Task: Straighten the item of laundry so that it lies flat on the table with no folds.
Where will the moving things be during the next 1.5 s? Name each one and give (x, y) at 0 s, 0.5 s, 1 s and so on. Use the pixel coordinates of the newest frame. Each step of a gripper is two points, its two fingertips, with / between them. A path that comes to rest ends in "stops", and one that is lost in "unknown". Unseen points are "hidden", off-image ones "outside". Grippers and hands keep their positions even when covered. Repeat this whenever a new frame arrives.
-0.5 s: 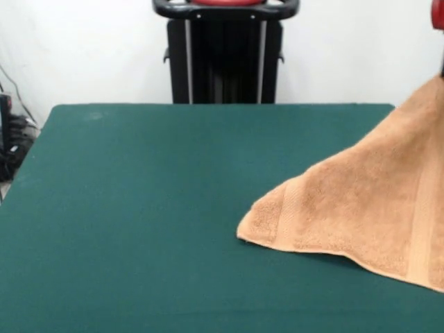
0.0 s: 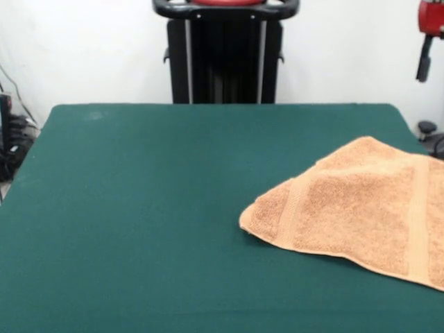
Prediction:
gripper: outside/(432, 80) outside/(434, 25) outside outside

